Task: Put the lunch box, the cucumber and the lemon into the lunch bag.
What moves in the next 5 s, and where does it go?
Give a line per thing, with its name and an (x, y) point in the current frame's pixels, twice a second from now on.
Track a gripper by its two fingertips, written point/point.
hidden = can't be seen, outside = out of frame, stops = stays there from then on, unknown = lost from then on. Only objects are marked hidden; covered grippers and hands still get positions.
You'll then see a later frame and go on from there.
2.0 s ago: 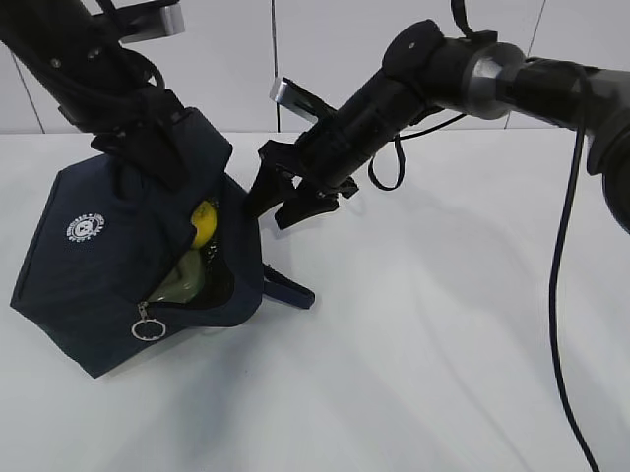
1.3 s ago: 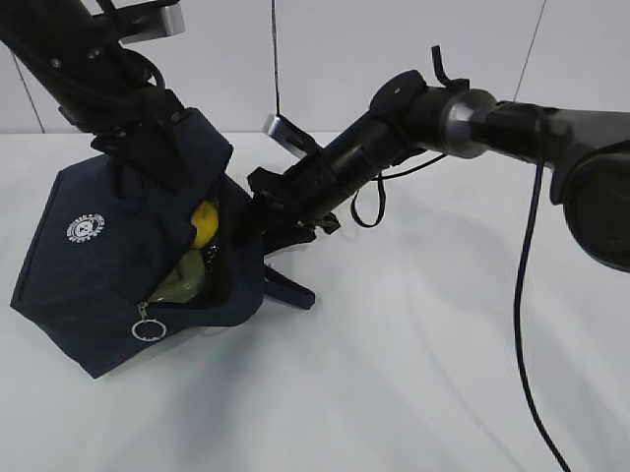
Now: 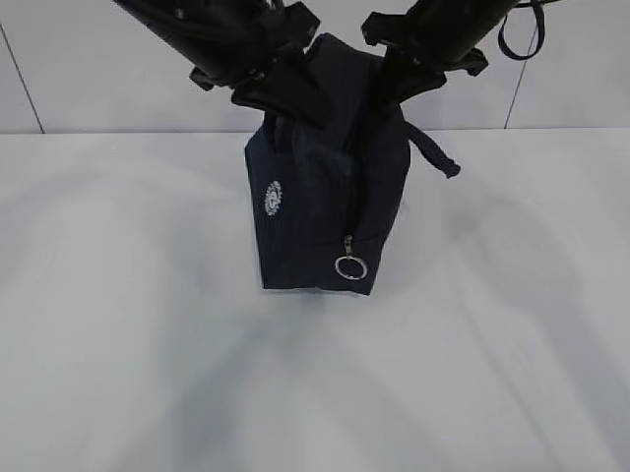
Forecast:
navy lunch bag: (329, 171) (339, 196) (337, 216) (333, 216) stops
robot's left gripper: (327, 121)/(328, 120) (336, 153)/(338, 152) (319, 157)/(345, 150) (259, 92)/(286, 85) outside outside (2, 15)/(25, 23) (19, 232)/(41, 248) (25, 193)/(46, 202) (43, 205)/(64, 214) (101, 250)/(122, 257)
robot's right gripper: (365, 105)/(366, 105) (372, 129)/(374, 129) (355, 124)/(380, 129) (359, 66)/(387, 73) outside outside outside (606, 255)/outside (469, 292)/(497, 286) (400, 339)/(421, 325) (378, 326)/(395, 307)

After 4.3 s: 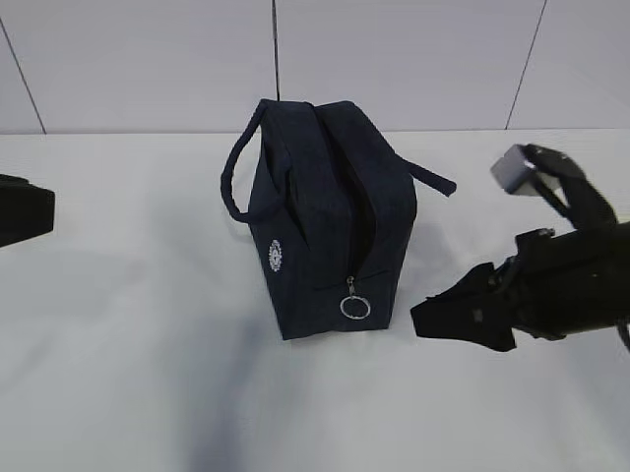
robot's left gripper: (28, 196)/(48, 205) (90, 241)/(111, 249) (102, 246)/(124, 253) (102, 242)/(123, 251) (101, 239)/(122, 247) (106, 240)/(127, 247) (111, 244)/(133, 251) (110, 241)/(132, 248) stops
robot's right gripper: (414, 325)/(439, 314) (389, 341)/(405, 320) (383, 299)/(399, 289) (418, 294)/(428, 292) (411, 313)/(418, 305) (400, 315)/(403, 287) (377, 325)/(383, 294) (360, 347)/(367, 317) (351, 325)/(362, 299) (338, 339)/(348, 309) (339, 322)/(352, 298)

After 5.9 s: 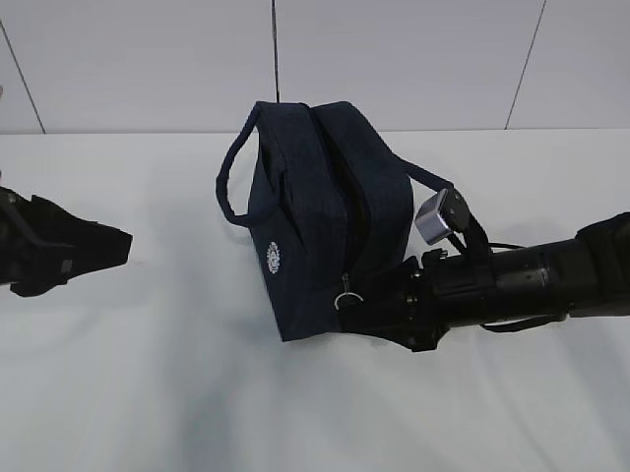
robot's right gripper: (339, 322)/(351, 300) (338, 326)/(349, 304) (338, 327)/(349, 305) (335, 325)/(341, 314) (337, 325)/(343, 314) (338, 326)/(345, 315) (341, 321)/(342, 320) (339, 323)/(340, 323) (339, 342)/(339, 341) (340, 293)/(340, 293) (329, 205)/(329, 204)

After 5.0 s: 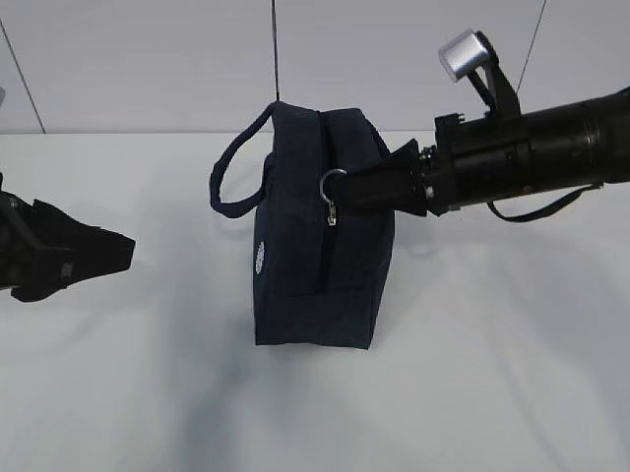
navy lunch bag: (321, 226) (323, 226) (323, 226) (323, 226) (323, 225) (327, 224) (329, 226) (331, 238) (332, 238) (333, 231) (332, 228)
robot's left gripper: (113, 242)/(135, 248) (131, 268)/(156, 275) (217, 256)/(247, 273) (272, 236)/(305, 254) (293, 225)/(318, 234) (319, 232)/(319, 232) (325, 233)/(325, 234) (324, 278)/(324, 278) (323, 288)/(337, 292) (320, 262)/(353, 267) (291, 251)/(319, 255)
robot's right gripper: (328, 196)/(328, 196) (330, 160)/(330, 160) (329, 160)/(329, 160) (328, 160)/(329, 160) (328, 160)/(329, 160) (330, 157)/(331, 157) (336, 138)/(336, 138) (334, 144)/(334, 144) (337, 140)/(337, 140) stops

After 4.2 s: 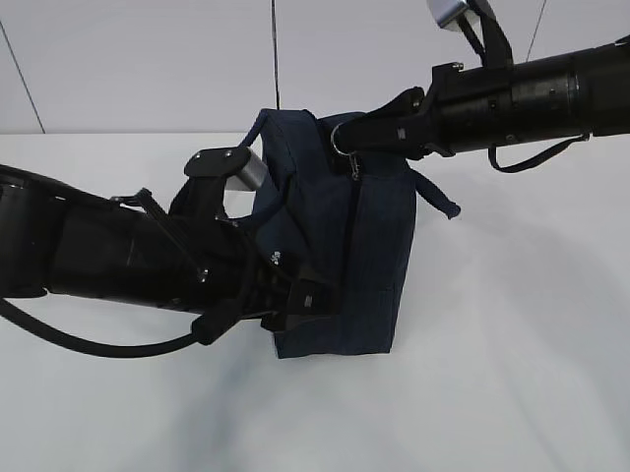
navy lunch bag: (334, 232) (332, 230) (331, 227) (330, 225) (329, 224) (328, 223) (327, 223) (331, 236) (333, 262) (329, 277) (323, 280)
robot's left gripper: (318, 288)/(348, 296) (308, 256)/(336, 259) (300, 246)/(327, 249) (317, 197)/(328, 197) (324, 199)/(324, 199) (331, 201)/(331, 201) (328, 212)/(328, 212) (319, 234)/(319, 234) (320, 269)/(320, 269) (303, 287)/(303, 287) (299, 281)/(303, 282)
robot's right gripper: (338, 137)/(339, 137) (338, 137)/(338, 137) (338, 136)/(338, 136) (337, 136)/(337, 135) (343, 129)/(344, 129) (347, 101)/(347, 101) (336, 100)/(337, 100) (344, 71)/(344, 71) (353, 77)/(354, 77) (346, 111)/(347, 111) (342, 116)/(342, 116)

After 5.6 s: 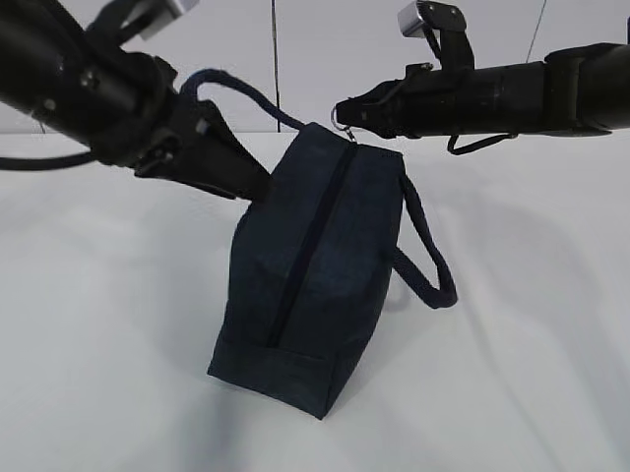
navy lunch bag: (309, 269) (300, 271) (295, 271) (295, 271) (287, 269) (274, 255) (253, 208) (224, 181) (222, 178) (256, 184) (307, 192)
robot's left gripper: (248, 187)/(269, 188) (203, 126)/(224, 125) (236, 157)/(257, 154) (260, 165)/(282, 164) (267, 184)/(277, 184) (264, 175)/(264, 175) (254, 134)/(254, 134) (243, 84)/(243, 84) (233, 75)/(233, 75) (243, 99)/(243, 99) (310, 114)/(310, 114)
robot's right gripper: (338, 114)/(338, 114) (338, 113)/(339, 113) (338, 113)/(338, 113) (338, 113)/(338, 113) (338, 113)/(338, 113) (344, 114)/(344, 114) (348, 103)/(348, 103) (339, 98)/(340, 98) (325, 87)/(328, 87) outside outside

